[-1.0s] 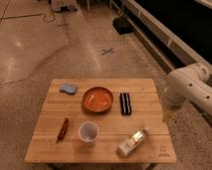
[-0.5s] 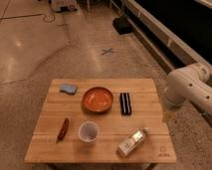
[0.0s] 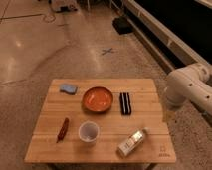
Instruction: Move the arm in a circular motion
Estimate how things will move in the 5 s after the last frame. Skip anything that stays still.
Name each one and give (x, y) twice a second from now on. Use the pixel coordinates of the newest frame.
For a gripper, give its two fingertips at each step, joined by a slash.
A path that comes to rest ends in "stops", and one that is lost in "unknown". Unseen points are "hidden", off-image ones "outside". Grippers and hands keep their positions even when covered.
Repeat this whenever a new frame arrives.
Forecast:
robot's right gripper: (163, 121)/(158, 102) (163, 121)/(158, 102) (152, 110)/(148, 92) (132, 103)/(128, 87) (114, 103)/(109, 87) (115, 112)/(109, 95) (125, 109)/(118, 92) (127, 105)/(120, 89) (123, 103)/(116, 88) (117, 106)/(110, 90) (119, 110)/(110, 93)

